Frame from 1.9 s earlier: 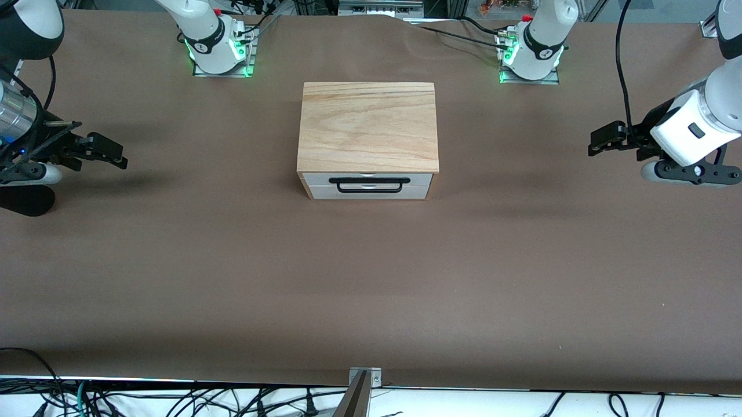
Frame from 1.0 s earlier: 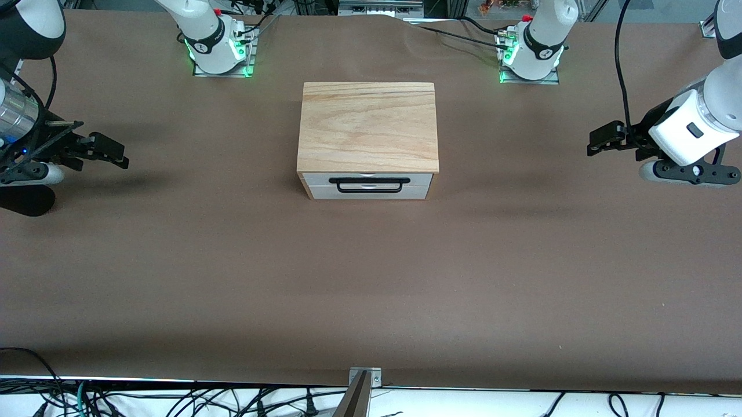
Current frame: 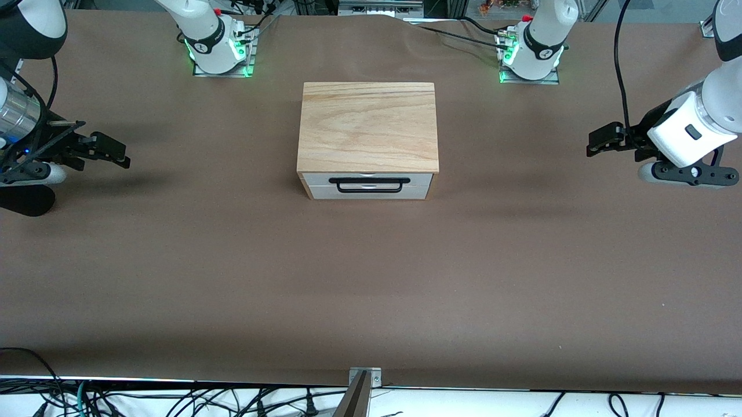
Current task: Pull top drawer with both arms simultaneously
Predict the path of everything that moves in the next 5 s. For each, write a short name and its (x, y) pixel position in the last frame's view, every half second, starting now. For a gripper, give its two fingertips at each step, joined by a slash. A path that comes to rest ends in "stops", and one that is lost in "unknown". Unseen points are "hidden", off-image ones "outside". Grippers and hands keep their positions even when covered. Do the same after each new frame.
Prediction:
robot's left gripper: (589, 151)/(633, 156) (589, 152)/(633, 156) (590, 152)/(634, 156) (589, 152)/(633, 156) (562, 155)/(601, 161) (492, 176)/(520, 183) (451, 194)/(465, 204) (435, 201)/(441, 212) (413, 193)/(415, 205) (401, 187)/(402, 199) (394, 187)/(395, 193)
robot's right gripper: (84, 167)/(126, 164) (85, 167)/(126, 164) (85, 167)/(126, 164) (90, 166)/(132, 163) (125, 161)/(164, 155) (193, 162)/(223, 153) (278, 182)/(301, 175) (318, 189)/(330, 177) (333, 198)/(336, 182) (341, 192)/(341, 183) (342, 191)/(342, 185)

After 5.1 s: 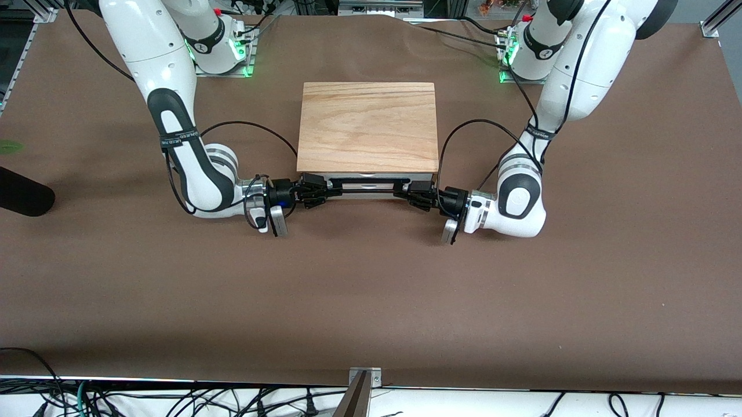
wooden drawer with white front and black handle: (369, 140) (369, 140) (369, 142) (369, 151) (369, 169) (369, 184) (369, 196) (369, 199) stops
robot's left gripper: (394, 186)/(394, 192) (389, 185)/(389, 187) (389, 185)/(389, 188) (390, 195)/(391, 198) (391, 219)/(391, 222) (392, 234)/(393, 236) (392, 246)/(392, 249) (391, 248)/(391, 251) (400, 260)/(402, 265) (405, 259)/(408, 268) (415, 257)/(423, 269)
robot's right gripper: (342, 190)/(342, 185) (342, 189)/(342, 185) (342, 190)/(343, 186) (343, 201)/(344, 197) (343, 225)/(343, 221) (343, 240)/(344, 237) (342, 252)/(342, 249) (341, 253)/(342, 251) (331, 261)/(332, 250) (323, 260)/(325, 247) (292, 256)/(298, 243)

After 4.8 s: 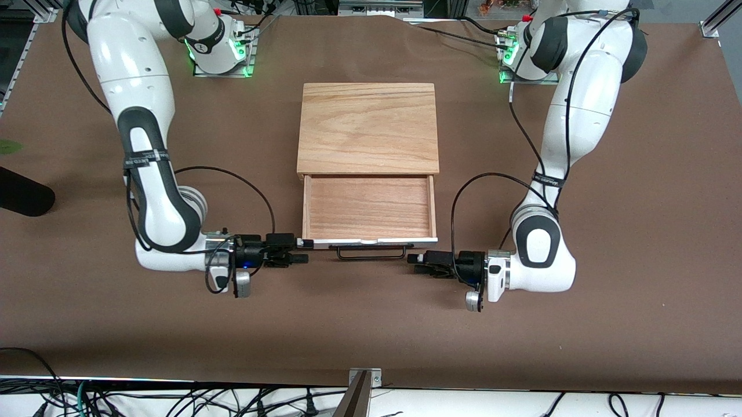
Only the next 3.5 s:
robot's left gripper: (409, 259)/(414, 268) (436, 249)/(447, 265) (492, 239)/(512, 260) (557, 238)/(589, 262) (621, 224)/(669, 250) (631, 181)/(682, 191) (611, 163)/(658, 168) (606, 163)/(651, 168)
robot's right gripper: (308, 258)/(313, 244) (257, 250)/(268, 235) (174, 218)/(199, 196) (97, 165)/(134, 144) (91, 145)/(133, 136) (83, 142)/(125, 142) stops

